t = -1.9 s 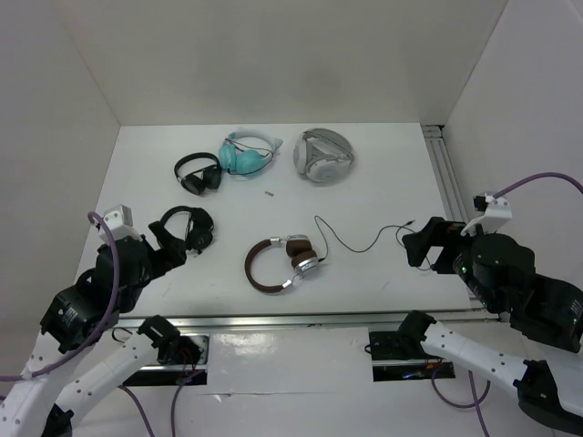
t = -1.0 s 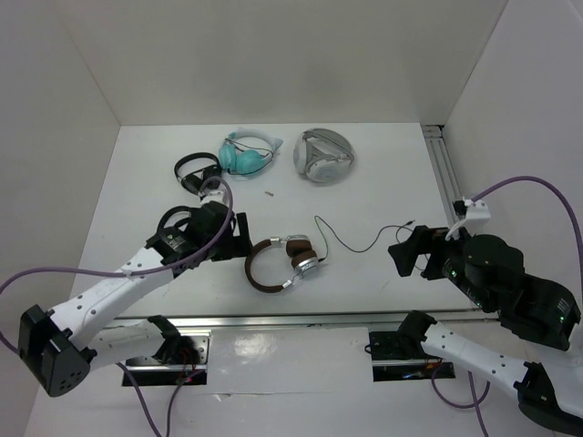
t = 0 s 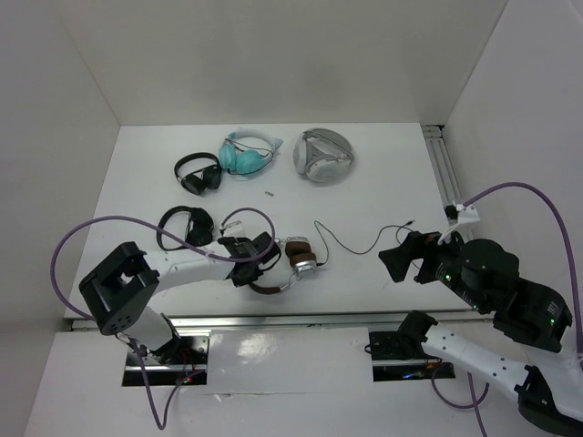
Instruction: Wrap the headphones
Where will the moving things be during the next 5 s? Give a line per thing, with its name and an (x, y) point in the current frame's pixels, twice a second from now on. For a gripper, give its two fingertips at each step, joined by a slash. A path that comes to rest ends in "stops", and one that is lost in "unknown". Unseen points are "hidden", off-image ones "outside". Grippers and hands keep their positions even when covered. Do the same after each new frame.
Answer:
brown and silver wired headphones: (281, 264) (261, 219) (232, 186) (222, 180) (225, 182) (239, 206) (263, 232) (289, 285) (291, 309) (287, 296) (271, 238)
robot's left gripper: (247, 278)/(247, 278) (227, 232)/(227, 232) (173, 180)/(173, 180) (168, 179)/(168, 179) (174, 180)/(174, 180) (185, 193)/(185, 193) (215, 212)/(215, 212) (269, 248)/(269, 248) (276, 266)/(276, 266) (265, 251)/(265, 251) (232, 211)/(232, 211)
robot's right gripper: (380, 251)/(412, 246) (343, 251)/(369, 236) (311, 242)/(337, 226) (298, 245)/(320, 229) (292, 264)/(302, 252) (311, 248)/(311, 248) (333, 215)/(333, 215) (325, 233)/(325, 233) (325, 244)/(325, 244) (305, 260)/(306, 258) (282, 258)/(284, 255)

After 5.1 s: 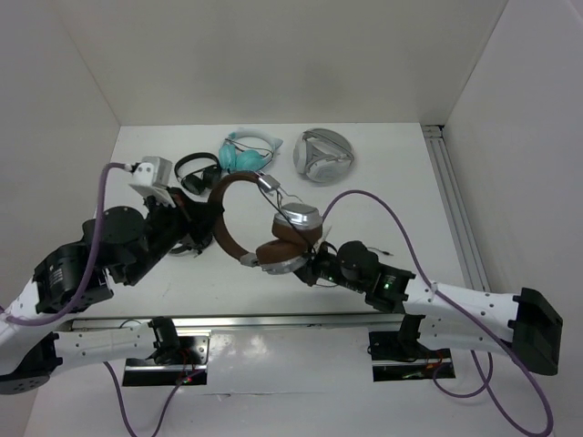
brown and silver wired headphones: (267, 224) (245, 180) (236, 177) (252, 218) (262, 261) (268, 297) (269, 306) (264, 304) (271, 253) (271, 225) (247, 200)
robot's left gripper: (222, 206)/(222, 206) (197, 187)/(197, 187) (186, 185)/(186, 185) (201, 214)/(201, 214) (227, 249)/(227, 249) (234, 275)/(234, 275) (239, 276)/(239, 276) (236, 258)/(236, 258) (228, 231)/(228, 231) (225, 214)/(225, 214) (199, 205)/(199, 205)
robot's right gripper: (281, 261)/(284, 258) (277, 294)/(277, 294) (265, 336)/(265, 336) (252, 324)/(252, 324) (290, 263)/(290, 263) (308, 234)/(308, 234) (328, 209)/(328, 209) (293, 228)/(294, 227) (274, 244)/(274, 244) (270, 263)/(271, 262) (270, 288)/(270, 288)

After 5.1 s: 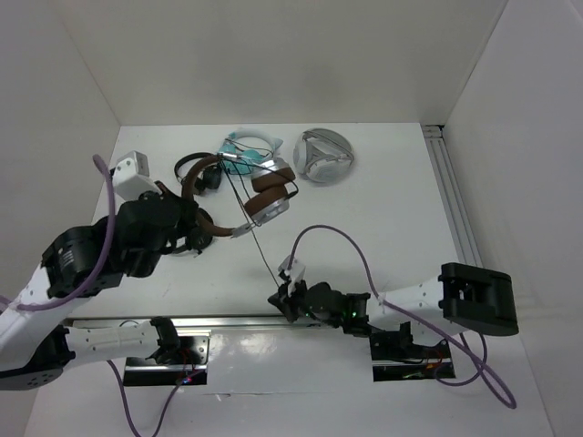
brown and silver wired headphones: (241, 195) (247, 215) (264, 257) (278, 291) (289, 303) (277, 282) (269, 272) (257, 245) (261, 240) (270, 243) (289, 237)
robot's left gripper: (196, 202)/(196, 202) (200, 215)/(200, 215) (228, 247)/(228, 247) (250, 269)/(250, 269) (261, 268)/(261, 268) (242, 248)/(242, 248) (233, 240)/(233, 240) (210, 226)/(210, 226) (215, 231)/(215, 231) (227, 242)/(227, 242) (247, 237)/(247, 237)
robot's right gripper: (268, 298)/(268, 298) (261, 326)/(261, 326) (286, 297)/(286, 297) (323, 267)/(323, 267) (312, 238)/(312, 238) (298, 223)/(301, 220) (284, 247)/(293, 237) (294, 251)/(315, 233) (321, 235)/(352, 231) (354, 215)/(388, 224) (356, 219)/(391, 226)

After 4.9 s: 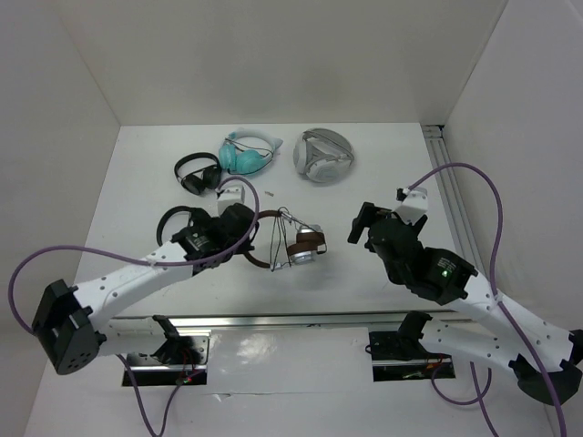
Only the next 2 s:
brown and silver wired headphones: (285, 240) (315, 216) (329, 217) stops
robot's left gripper: (245, 238)/(245, 238) (278, 216)/(278, 216) (294, 215)/(299, 215) (275, 206)/(303, 205) (192, 216)/(224, 214)
robot's right gripper: (356, 220)/(390, 227) (358, 218)/(393, 223) (359, 219)/(395, 224) (352, 223)/(388, 225) (363, 217)/(398, 214)

